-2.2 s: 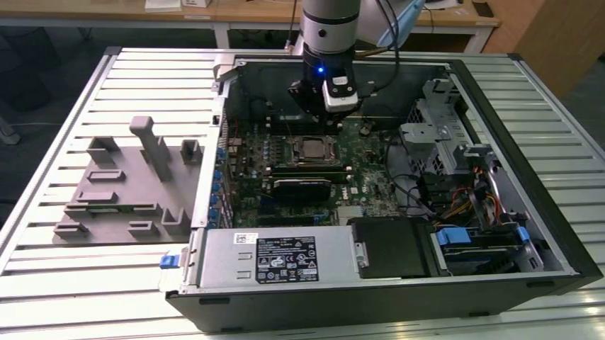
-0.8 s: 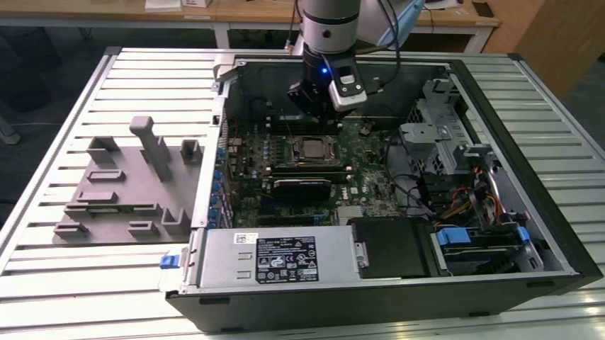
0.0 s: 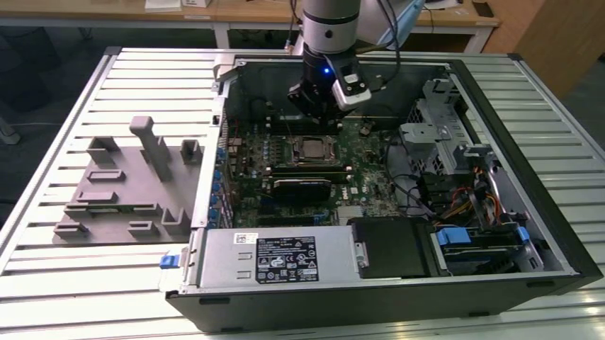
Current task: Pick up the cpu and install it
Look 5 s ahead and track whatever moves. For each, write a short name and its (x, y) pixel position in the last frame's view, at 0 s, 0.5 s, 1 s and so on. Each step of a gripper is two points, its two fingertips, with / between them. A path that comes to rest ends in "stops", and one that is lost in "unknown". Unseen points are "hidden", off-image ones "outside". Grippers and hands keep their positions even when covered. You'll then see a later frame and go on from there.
gripper: (323, 131)/(323, 131) (323, 133)/(323, 133) (323, 134)/(323, 134) (323, 134)/(322, 134) (323, 134)/(322, 134) (322, 134)/(322, 134) (321, 135)/(320, 135) (320, 137)/(320, 137) (318, 139)/(317, 139) (314, 141)/(314, 141) (312, 142)/(311, 142)

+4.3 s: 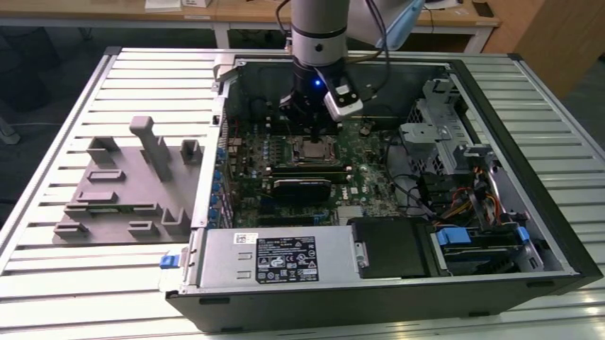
gripper: (316, 140)/(315, 140) (313, 142)/(312, 142) (309, 143)/(309, 143) (305, 145)/(304, 145) (303, 146)/(302, 146) stops

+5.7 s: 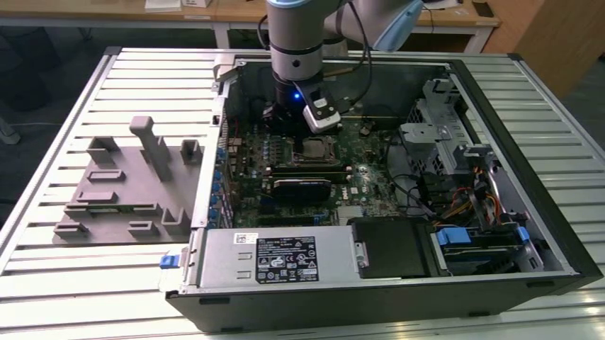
gripper: (299, 149)/(299, 149) (299, 147)/(299, 147) (299, 146)/(299, 146) (299, 143)/(299, 143) (300, 140)/(299, 140) (300, 137)/(300, 137) (300, 137)/(300, 137) (301, 137)/(301, 137) (306, 137)/(306, 137) (312, 137)/(312, 137) (317, 137)/(317, 137)

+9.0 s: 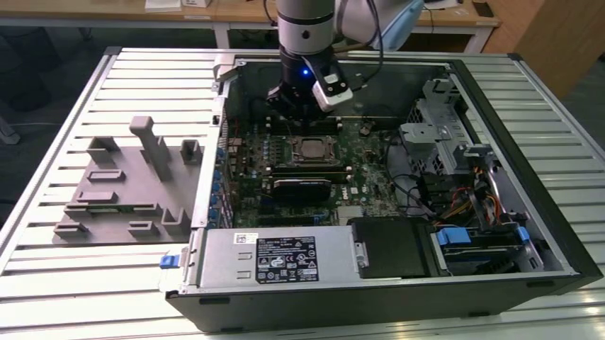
gripper: (306, 134)/(306, 134) (301, 134)/(301, 134) (295, 134)/(295, 134) (291, 134)/(290, 134) (287, 134)/(287, 134) (283, 133)/(283, 133) (279, 132)/(279, 132) (277, 129)/(277, 129) (277, 126)/(276, 126) stops

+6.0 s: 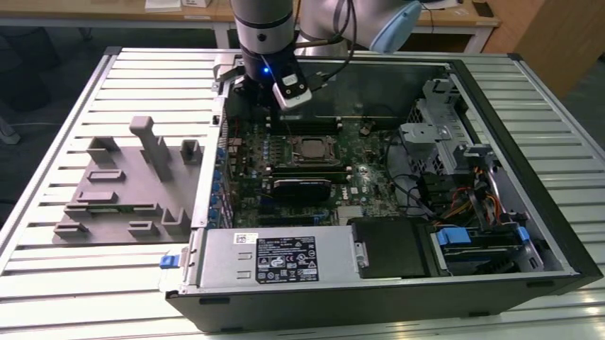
metal CPU socket lever: (288, 127) (288, 127) (291, 128) (297, 128) (303, 129) (308, 129) stops
gripper: (276, 117)/(276, 117) (276, 116)/(276, 116) (278, 116)/(278, 116) (283, 116)/(283, 116) (290, 117)/(290, 117) (295, 118)/(295, 118) (296, 118)/(296, 118) (296, 118)/(296, 118) (299, 119)/(299, 119) stops

